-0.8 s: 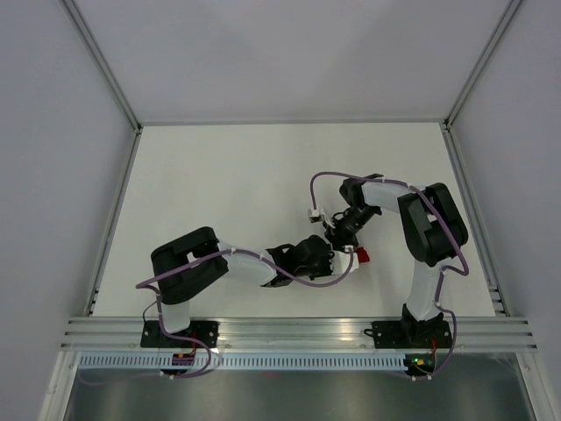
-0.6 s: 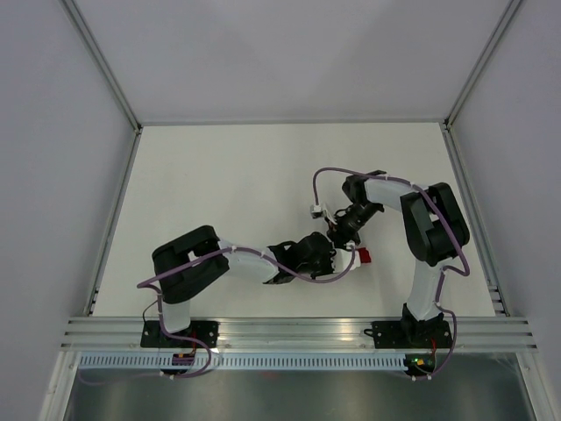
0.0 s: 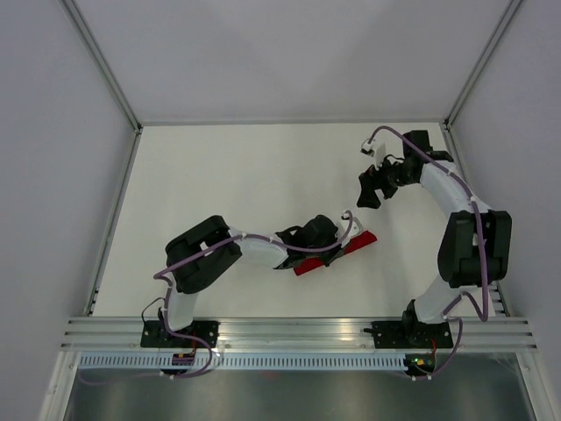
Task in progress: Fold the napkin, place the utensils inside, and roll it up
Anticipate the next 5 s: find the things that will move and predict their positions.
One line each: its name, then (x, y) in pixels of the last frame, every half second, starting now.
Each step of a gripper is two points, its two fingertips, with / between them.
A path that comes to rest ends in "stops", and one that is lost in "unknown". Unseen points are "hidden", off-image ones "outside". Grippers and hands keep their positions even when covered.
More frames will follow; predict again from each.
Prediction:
rolled red napkin: (336, 253) (332, 234) (327, 226) (327, 226) (326, 228) (323, 231) (321, 233) stops
robot's left gripper: (339, 250)/(341, 253) (334, 229)/(338, 230) (327, 221)/(330, 221) (323, 221)/(332, 220) (322, 222)/(333, 220) (320, 224)/(333, 222) (318, 226)/(333, 225) (313, 228)/(329, 227) (301, 219)/(316, 217) (294, 213)/(310, 213) (253, 205)/(273, 208)
robot's right gripper: (358, 204)/(372, 188) (391, 200)/(412, 185) (391, 211)/(412, 195) (389, 214)/(410, 199) (387, 218)/(408, 203) (387, 220)/(407, 205) (387, 220)/(407, 206) (386, 222)/(406, 207) (386, 222)/(406, 208) (386, 218)/(407, 205) (386, 205)/(410, 195)

